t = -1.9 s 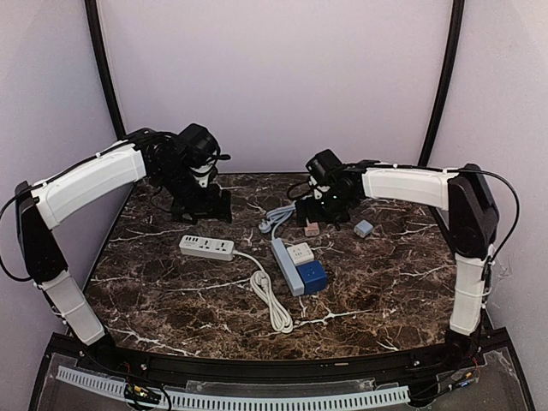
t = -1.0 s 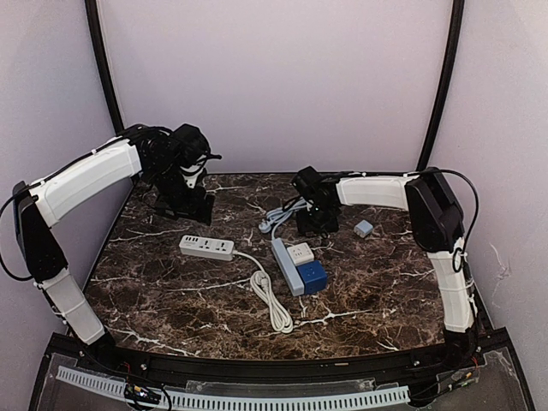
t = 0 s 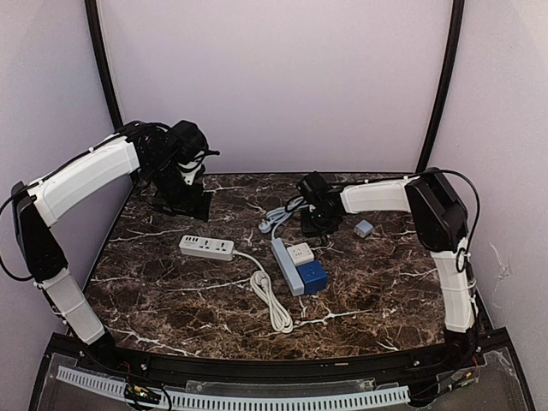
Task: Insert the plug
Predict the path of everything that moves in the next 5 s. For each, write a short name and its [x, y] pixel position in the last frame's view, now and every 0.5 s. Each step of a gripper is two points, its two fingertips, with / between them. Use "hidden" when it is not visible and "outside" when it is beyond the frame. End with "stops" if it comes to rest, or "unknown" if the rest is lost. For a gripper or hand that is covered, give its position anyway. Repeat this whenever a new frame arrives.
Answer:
pink plug adapter: hidden hidden [312, 179] [316, 179] [311, 190] [307, 202] [305, 209] [305, 212] [296, 212] [285, 211] [267, 205]
robot's left gripper: [176, 214]/[206, 220] [171, 205]/[206, 210] [192, 196]/[223, 192] [225, 188]/[249, 174] [268, 201]/[292, 189] [283, 205]/[302, 195] [293, 212]/[310, 203] [299, 215]/[310, 209] [302, 219]/[309, 215] [298, 218]/[305, 216] [265, 205]/[271, 208]
robot's right gripper: [307, 229]/[320, 229] [310, 216]/[323, 215] [305, 187]/[317, 184] [310, 189]/[320, 181] [302, 204]/[311, 192] [299, 216]/[307, 202] [298, 221]/[306, 206] [299, 224]/[306, 208] [299, 227]/[306, 211] [299, 238]/[317, 202] [321, 254]/[337, 216]

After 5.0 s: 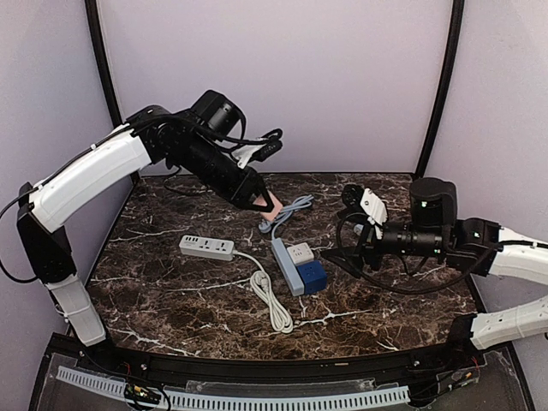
pink plug adapter: [268, 205] [233, 204] [219, 221] [214, 227] [213, 231] [216, 231] [218, 235] [218, 237] [219, 240] stops
robot's left gripper: [265, 205]/[271, 208] [231, 202]/[234, 210] [216, 217]/[215, 226] [211, 229]/[208, 236] [214, 228]/[212, 235] [215, 227]/[213, 234] [218, 232]/[216, 238] [218, 234]/[216, 240] [219, 237]/[217, 243] stops
robot's right gripper: [321, 254]/[337, 216] [324, 257]/[341, 220] [324, 258]/[341, 223] [329, 264]/[347, 232] [333, 269]/[352, 239] [333, 270]/[353, 243] [332, 272]/[353, 245] [327, 273]/[348, 246] [324, 275]/[345, 248] stops

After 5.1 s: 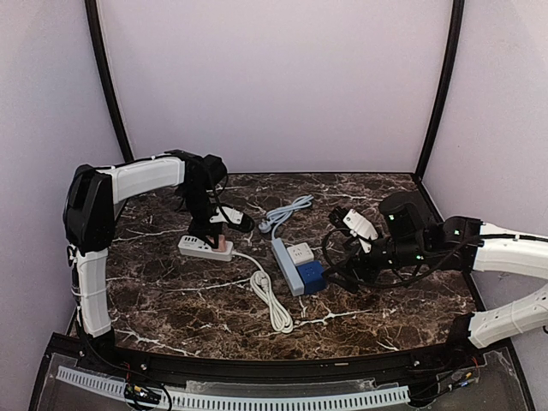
white power strip: [205, 248] [204, 253] [201, 258] stops
robot's left gripper: [218, 241]/[216, 246] [218, 245]/[216, 251] [217, 249]/[215, 255] [217, 251]/[216, 257] [215, 250]/[213, 258] [213, 230]/[209, 258] [200, 160]/[212, 193] [173, 138]/[202, 155] [156, 146]/[189, 141] [131, 181]/[164, 170] [149, 198]/[182, 191]
robot's right gripper: [323, 276]/[343, 248] [323, 276]/[343, 248] [323, 277]/[343, 248] [324, 275]/[344, 247] [322, 277]/[342, 250] [323, 272]/[344, 245] [326, 259]/[351, 236] [318, 241]/[347, 227] [340, 212]/[372, 212] [356, 205]/[388, 213] [360, 213]/[388, 228]

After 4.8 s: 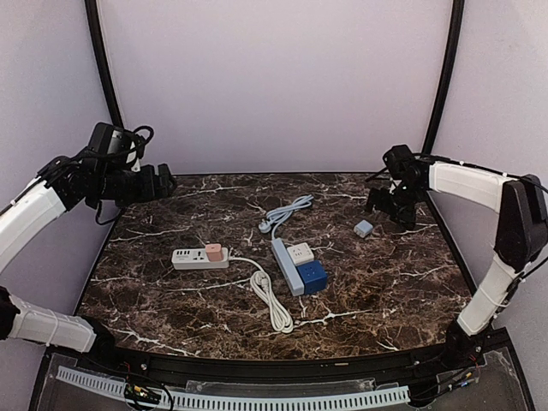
light blue plug adapter: [363, 229] [363, 229] [363, 229] [363, 229] [363, 229] [362, 226] [363, 220] [362, 213] [345, 189] [316, 195] [292, 215]
robot's left gripper: [143, 193]/[175, 184] [155, 202]/[187, 195] [159, 210]/[190, 205] [169, 216]/[198, 213] [172, 217]/[200, 215] [178, 219]/[205, 218] [178, 214]/[207, 213] [164, 217]/[196, 217] [152, 203]/[186, 199] [174, 206]/[203, 196] [230, 213]/[256, 204]
robot's right gripper: [366, 214]/[395, 227] [354, 218]/[379, 233] [356, 226]/[372, 238] [348, 231]/[363, 243] [351, 231]/[367, 243] [354, 230]/[368, 240] [356, 229]/[366, 237] [354, 211]/[366, 217] [339, 189]/[351, 190] [314, 202]/[321, 196] [288, 232]/[292, 218]

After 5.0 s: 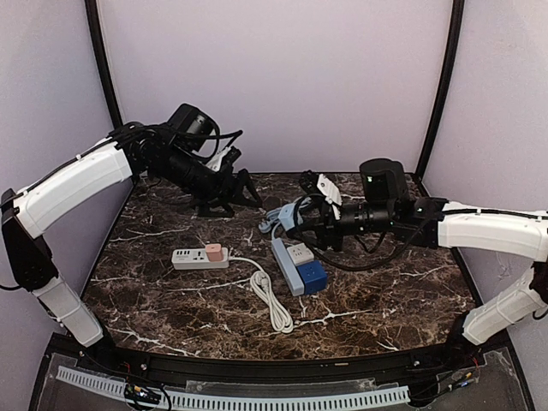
light blue plug adapter: [290, 218] [289, 229] [289, 240] [289, 242] [289, 244] [289, 245] [281, 246] [275, 246] [248, 242] [215, 223] [194, 225]
robot's left gripper: [234, 214]/[260, 204] [253, 218]/[279, 209] [274, 233]/[297, 226] [284, 239]/[300, 233] [288, 243]/[297, 241] [291, 244]/[298, 242] [281, 251]/[288, 249] [273, 248]/[281, 245] [247, 240]/[255, 239] [210, 219]/[218, 216] [187, 223]/[195, 218]
robot's right gripper: [287, 234]/[292, 220] [289, 245]/[293, 230] [288, 255]/[292, 240] [287, 256]/[291, 240] [288, 255]/[292, 239] [291, 255]/[296, 239] [292, 255]/[304, 226] [301, 253]/[322, 219] [306, 235]/[334, 207] [312, 224]/[343, 200] [317, 225]/[350, 206]

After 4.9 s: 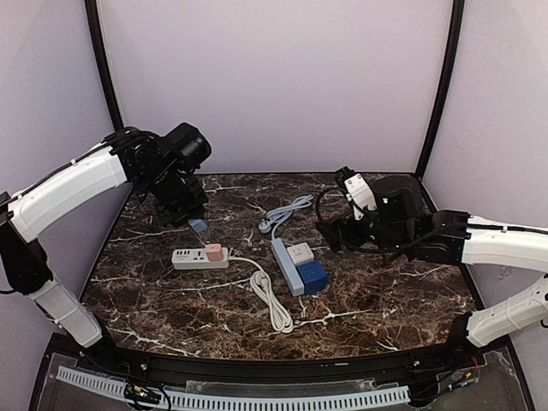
light blue plug adapter: [196, 223] [172, 234] [181, 246] [194, 247] [197, 246] stops
robot's left gripper: [192, 222]/[200, 217] [167, 237]/[173, 231] [175, 250]/[179, 243] [189, 252]/[192, 245] [190, 247]/[193, 240] [196, 249]/[198, 243] [193, 252]/[194, 246] [192, 256]/[193, 250] [197, 253]/[199, 247] stops
robot's right gripper: [317, 224]/[350, 205] [322, 228]/[355, 211] [336, 222]/[371, 209] [344, 227]/[379, 215] [350, 227]/[385, 214] [351, 230]/[386, 217] [351, 235]/[386, 220] [347, 238]/[382, 222] stops

